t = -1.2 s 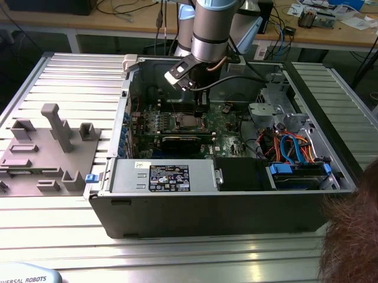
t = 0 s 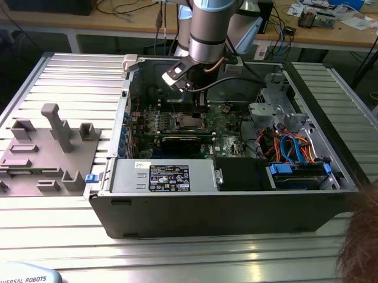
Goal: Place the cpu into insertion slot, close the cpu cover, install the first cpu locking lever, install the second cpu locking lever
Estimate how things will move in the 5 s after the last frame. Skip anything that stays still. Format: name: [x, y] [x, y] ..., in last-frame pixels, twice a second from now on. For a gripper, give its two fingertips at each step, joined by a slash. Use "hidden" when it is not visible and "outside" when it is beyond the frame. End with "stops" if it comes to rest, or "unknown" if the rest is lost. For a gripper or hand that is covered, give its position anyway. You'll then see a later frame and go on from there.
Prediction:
gripper: [196, 117]/[196, 116] [194, 117]/[194, 117] [193, 117]/[193, 117] [192, 117]/[192, 117] [191, 117]/[191, 117] [189, 117]/[189, 117] [187, 118]/[187, 118] [185, 119]/[185, 119] [183, 121]/[183, 121] [185, 121]/[185, 121] [187, 121]/[187, 121]

